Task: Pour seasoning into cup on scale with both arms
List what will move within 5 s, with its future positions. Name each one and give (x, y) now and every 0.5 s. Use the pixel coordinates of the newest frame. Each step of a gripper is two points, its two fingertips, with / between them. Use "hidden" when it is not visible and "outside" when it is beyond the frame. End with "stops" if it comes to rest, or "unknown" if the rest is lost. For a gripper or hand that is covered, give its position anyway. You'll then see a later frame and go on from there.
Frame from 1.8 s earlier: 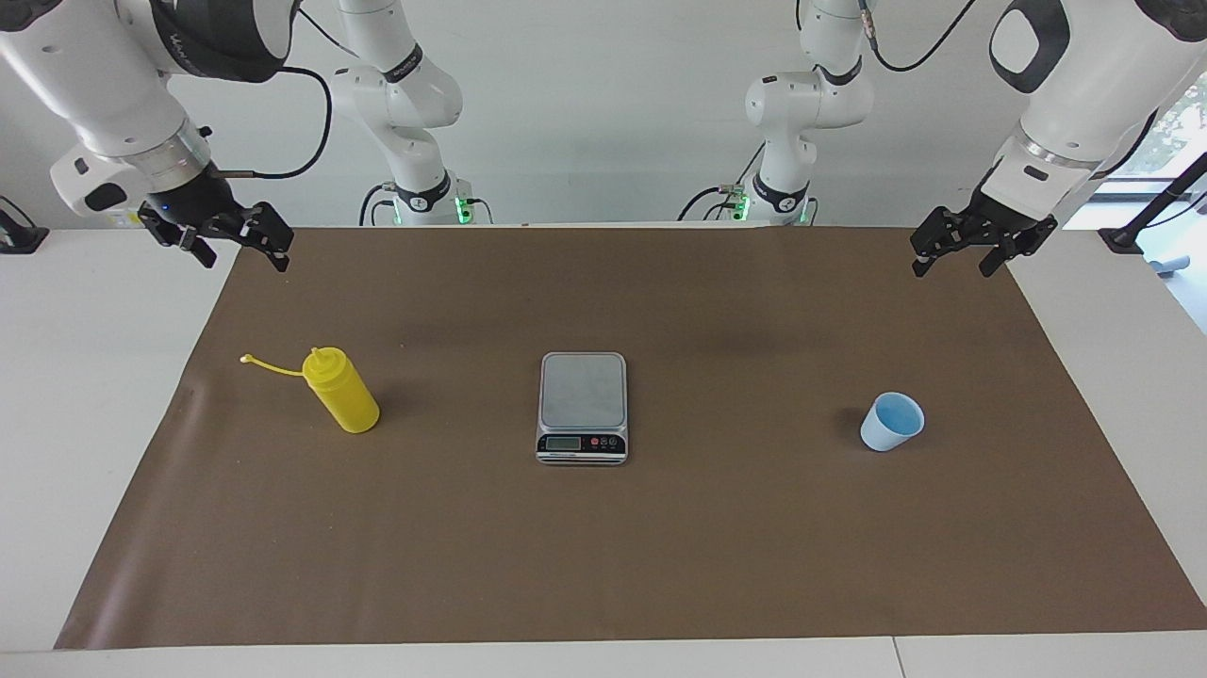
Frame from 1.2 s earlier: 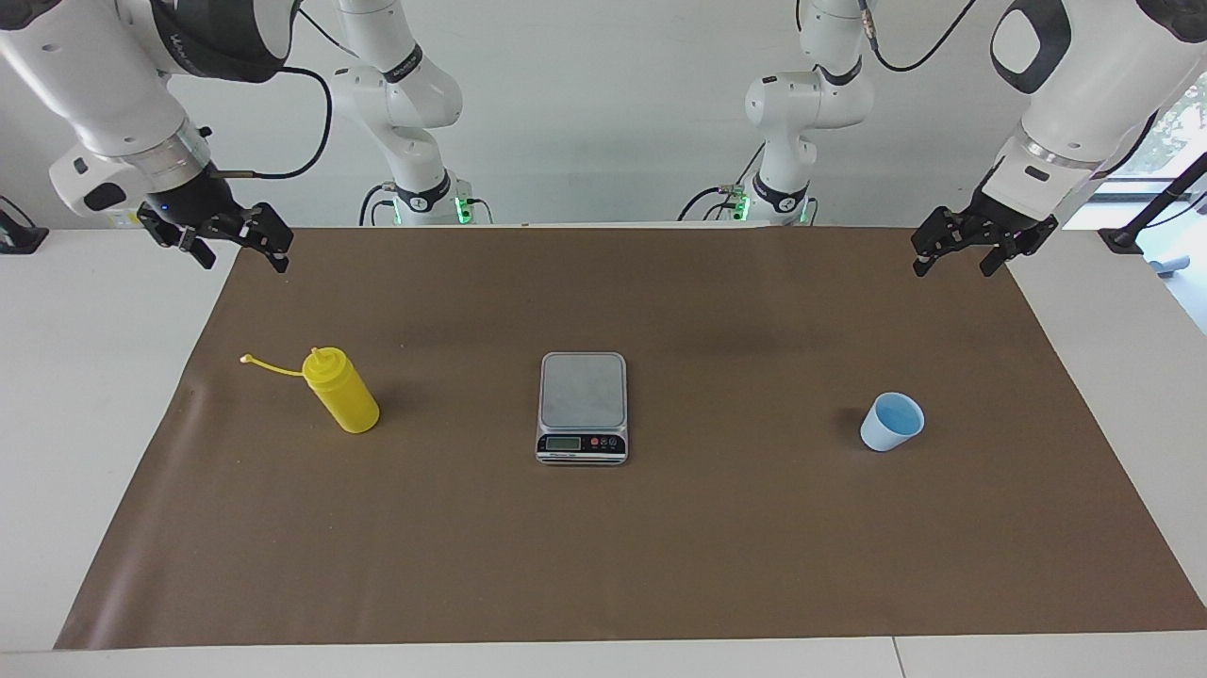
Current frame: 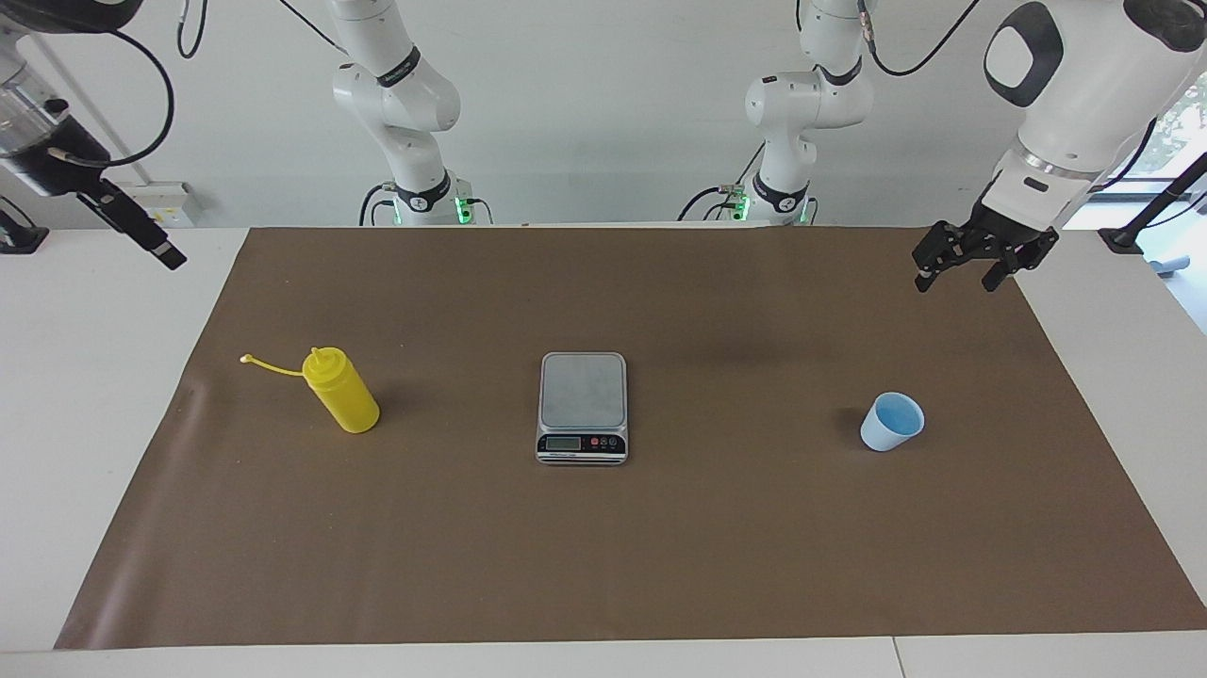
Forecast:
light blue cup: (892, 420) (892, 420) (890, 417) (888, 408) (841, 385) (684, 361) (606, 364) (587, 373) stops
robot's left gripper: (927, 284)/(990, 283) (912, 372)/(968, 368) (893, 401)/(936, 398) (913, 409)/(915, 409) (890, 379)/(892, 378) (703, 352)/(705, 352) (615, 352)/(617, 351) (604, 365)/(606, 364) (598, 368)/(610, 365) (616, 363)/(668, 350) (746, 354)/(802, 343)
robot's right gripper: (147, 238)/(178, 262) (128, 310)/(119, 348) (148, 352)/(128, 394) (202, 385)/(178, 432) (231, 391)/(208, 440) (276, 395)/(258, 445) (303, 379)/(282, 428) (335, 375)/(317, 423) (347, 377)/(330, 424) (361, 381)/(344, 428) (363, 388)/(351, 423)

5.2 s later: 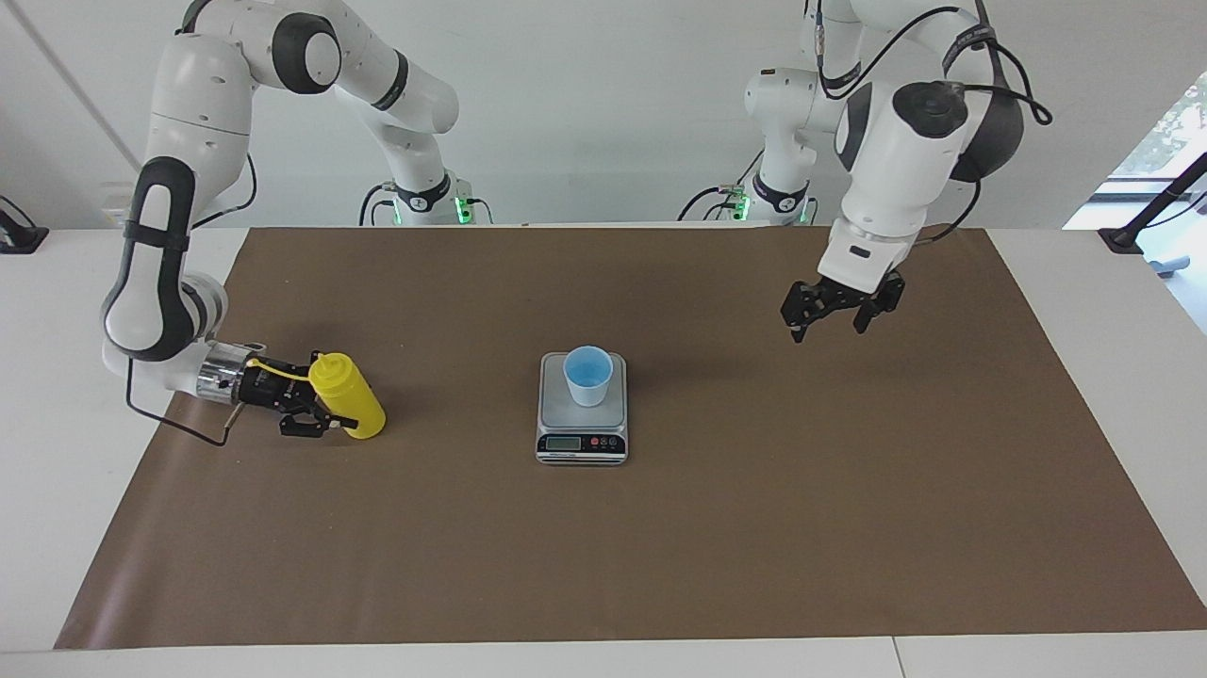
yellow squeeze bottle: (349, 395) (359, 399) (422, 399) (469, 408) (484, 414) (495, 416) (510, 416) (504, 427) (504, 429) (519, 435) (526, 438)
robot's left gripper: (802, 336)/(860, 327) (888, 300)/(948, 295) (931, 266)/(993, 263) (938, 249)/(1000, 246) (926, 243)/(989, 242) stops
robot's right gripper: (369, 393)/(357, 425) (378, 401)/(365, 432) (429, 399)/(419, 433) (463, 407)/(456, 440) (476, 417)/(475, 446) (480, 422)/(488, 448) (494, 427)/(511, 446) (485, 441)/(506, 455) (484, 444)/(506, 457) (500, 449)/(523, 463) (510, 451)/(537, 464)

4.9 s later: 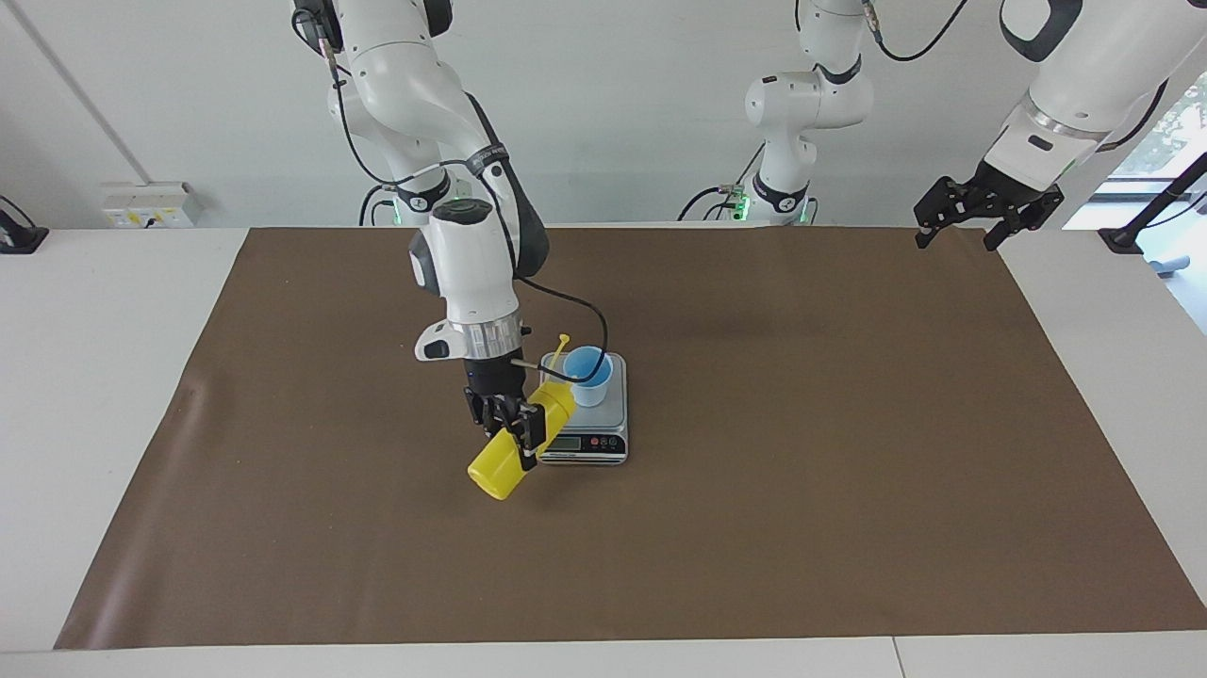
yellow squeeze bottle: (522, 439) (538, 434) (532, 435) (504, 436) (475, 436) (446, 437) (355, 396) (333, 381) (340, 377) (348, 373) (349, 371)
robot's right gripper: (501, 454)/(528, 468) (519, 449)/(549, 460) (512, 451)/(543, 462) (510, 452)/(541, 464) (494, 455)/(510, 475) (443, 442)/(435, 473) (373, 398)/(351, 432) (359, 376)/(336, 408) (366, 376)/(344, 406) (374, 373)/(353, 402) (374, 367)/(349, 403)

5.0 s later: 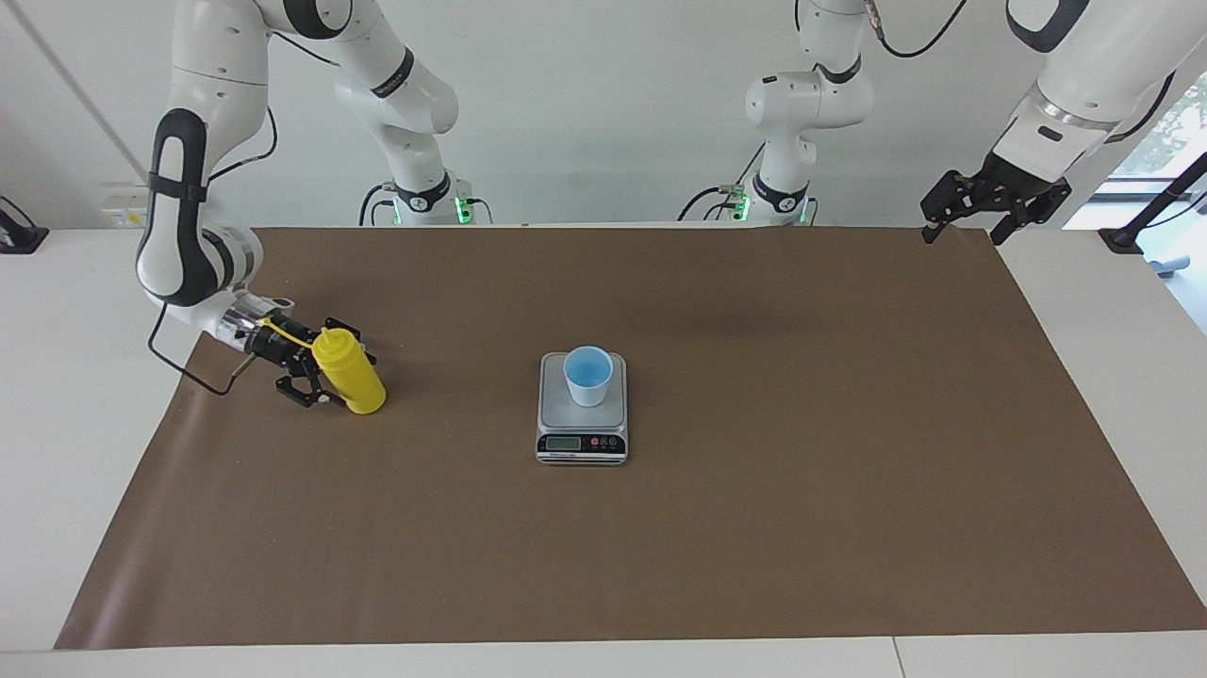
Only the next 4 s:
robot's right gripper: (374, 367)/(348, 403) (356, 350)/(325, 392) (320, 334)/(290, 375) (245, 308)/(227, 345) (233, 277)/(242, 309) (287, 240)/(319, 262) (268, 252)/(331, 263) (243, 254)/(312, 250) (242, 264)/(311, 259)

